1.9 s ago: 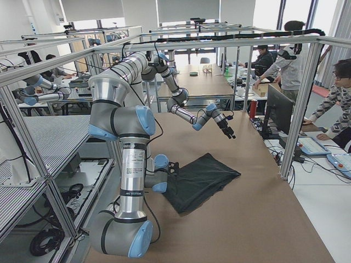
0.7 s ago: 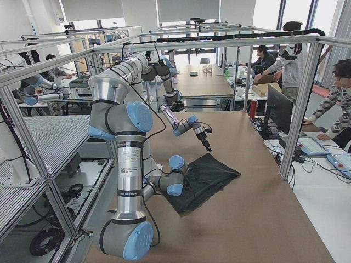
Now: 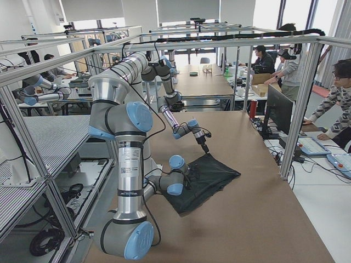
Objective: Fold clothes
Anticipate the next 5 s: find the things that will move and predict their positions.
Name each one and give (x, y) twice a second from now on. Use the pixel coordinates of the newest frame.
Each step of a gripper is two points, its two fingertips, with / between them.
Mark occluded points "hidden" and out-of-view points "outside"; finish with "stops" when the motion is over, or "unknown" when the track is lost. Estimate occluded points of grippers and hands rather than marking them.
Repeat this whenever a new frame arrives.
black T-shirt: (196, 181) (197, 181) (204, 179) (212, 176) (219, 176) (222, 176) stops
left gripper: (190, 190)/(189, 188) (190, 190)/(189, 188) (190, 190)/(189, 188) (191, 190)/(190, 188) (195, 195)/(194, 191) (199, 193)/(198, 188) (207, 186)/(206, 182) (225, 183)/(226, 181) (233, 186)/(234, 184) (241, 188)/(243, 186) (247, 191)/(249, 190)
right gripper: (207, 154)/(209, 153) (206, 153)/(208, 152) (216, 150)/(218, 149) (229, 148)/(231, 147) (241, 152)/(243, 151) (250, 153)/(252, 152) (250, 151)/(253, 149) (243, 147)/(245, 146) stops

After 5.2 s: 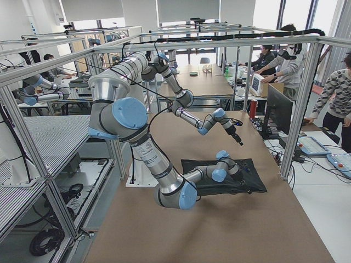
left gripper: (249, 194)/(251, 192) (245, 192)/(247, 191) (241, 191)/(243, 189) (237, 190)/(239, 188) (233, 193)/(235, 192) (229, 196)/(231, 195) (226, 195)/(228, 194) (224, 194)/(225, 194) (221, 193)/(222, 193) stops

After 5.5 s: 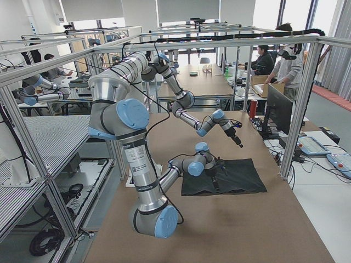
left gripper: (217, 192)/(219, 191) (202, 183)/(205, 181) (196, 185)/(198, 183) (191, 190)/(193, 187) (186, 194)/(188, 192) (188, 194)/(190, 192) (190, 194)/(191, 193) (191, 193)/(192, 192) (191, 192)/(193, 191) stops
right gripper: (241, 147)/(243, 146) (241, 146)/(243, 145) (241, 146)/(243, 145) (240, 146)/(243, 145) (240, 146)/(242, 145) (240, 147)/(242, 146) (240, 148)/(242, 147) (231, 149)/(233, 148) (215, 151)/(219, 149) (200, 152)/(204, 151) (189, 155)/(193, 153)

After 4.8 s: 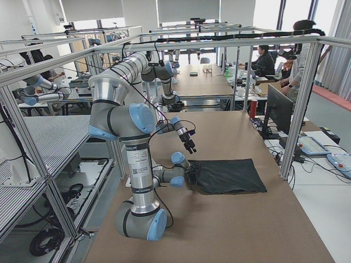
black T-shirt: (224, 177) (224, 177) (224, 177) (223, 177) (223, 176) (219, 177) (211, 177) (210, 178) (214, 179) (220, 180) (222, 180)
left gripper: (192, 191)/(194, 190) (192, 191)/(194, 190) (192, 191)/(194, 190) (192, 191)/(193, 190) (190, 190)/(192, 189) (186, 187)/(187, 186) (179, 185)/(180, 184) (182, 185)/(184, 184) (196, 184)/(197, 183) (209, 182)/(211, 181) (217, 182)/(219, 181)
right gripper: (191, 153)/(196, 152) (186, 156)/(191, 155) (181, 158)/(186, 157) (179, 158)/(183, 157) (178, 157)/(180, 157) (182, 155)/(183, 154) (177, 150)/(179, 148) (182, 147)/(184, 146) (199, 148)/(201, 147) (213, 149)/(215, 148) (217, 150)/(220, 148)

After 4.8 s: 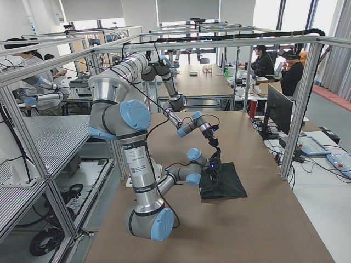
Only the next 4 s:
left gripper: (215, 181)/(217, 180) (219, 183)/(222, 181) (223, 184)/(227, 182) (222, 185)/(226, 183) (221, 186)/(225, 185) (232, 192)/(236, 190) (257, 204)/(261, 201) (283, 215)/(287, 212) outside
right gripper: (216, 148)/(218, 147) (219, 151)/(222, 149) (221, 153)/(225, 151) (224, 150)/(229, 149) (227, 146)/(232, 145) (230, 140)/(235, 140) (234, 132)/(239, 132) (238, 124)/(242, 125) (231, 112)/(235, 112)

